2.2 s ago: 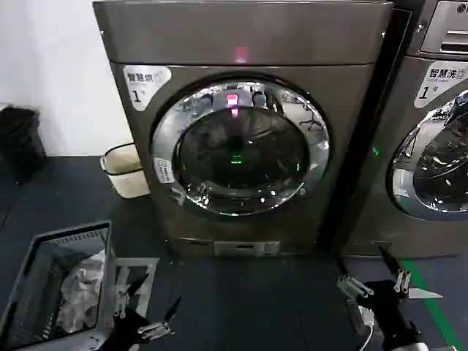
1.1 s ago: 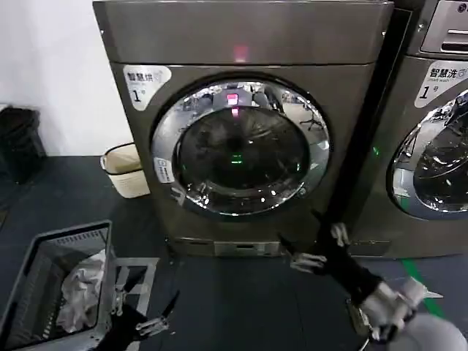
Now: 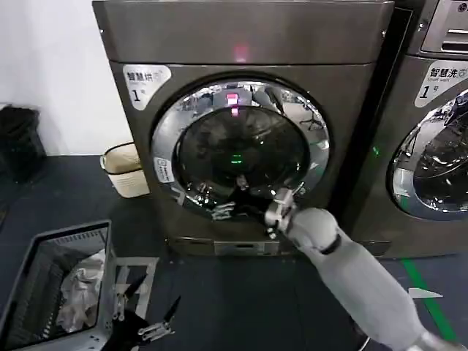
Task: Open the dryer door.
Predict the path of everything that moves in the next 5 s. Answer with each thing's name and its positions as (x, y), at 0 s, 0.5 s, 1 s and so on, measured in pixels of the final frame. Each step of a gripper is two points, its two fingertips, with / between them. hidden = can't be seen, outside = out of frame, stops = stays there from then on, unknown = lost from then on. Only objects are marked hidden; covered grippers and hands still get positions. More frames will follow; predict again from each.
round chrome-rimmed dryer door: (241, 148) (241, 148) (240, 151) (239, 156) (238, 161) (240, 180) (255, 202) (271, 216) (273, 218) (295, 225) (349, 235)
left gripper: (147, 273)/(181, 295) (146, 273)/(181, 295) (142, 272)/(176, 293) (135, 269)/(168, 290) (127, 266)/(159, 287) (112, 246)/(145, 262) (113, 221)/(147, 234) (164, 195)/(191, 217) (208, 204)/(228, 235) (250, 215)/(267, 253) (294, 227)/(312, 266)
right gripper: (198, 206)/(226, 170) (174, 198)/(198, 169) (161, 203)/(184, 174) (156, 218)/(178, 182) (151, 233)/(173, 189) (176, 272)/(187, 220) (211, 319)/(217, 246) (273, 330)/(277, 249) (367, 259)/(388, 218) (423, 216)/(455, 199) outside

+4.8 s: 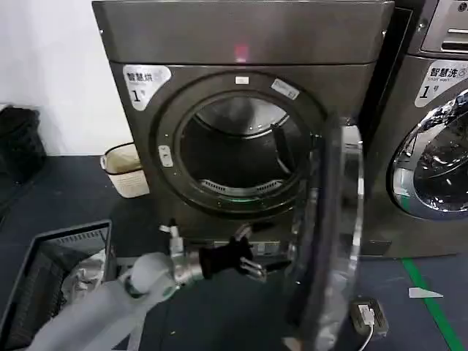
round chrome-rimmed dryer door: (326, 235) (384, 234) (407, 229) (417, 203) (418, 192) stops
left gripper: (274, 224)/(291, 262) (325, 232)/(344, 273) (360, 219)/(379, 260) (386, 207)/(411, 246) (399, 193)/(425, 229) (402, 192)/(429, 228) (405, 190)/(433, 227) (399, 203)/(421, 249) (315, 217)/(329, 259) (235, 228)/(240, 267) (156, 239)/(154, 275)

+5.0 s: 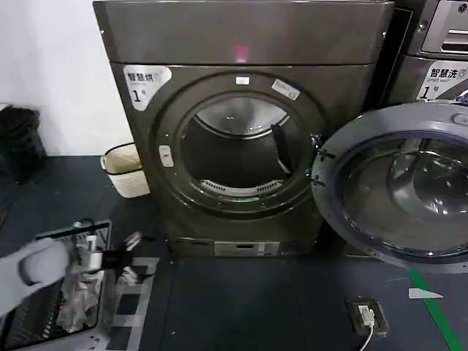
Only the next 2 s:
left gripper: (156, 239)/(154, 275) (127, 245)/(121, 279) (103, 250)/(93, 283) (96, 253)/(81, 285) (91, 256)/(71, 287)

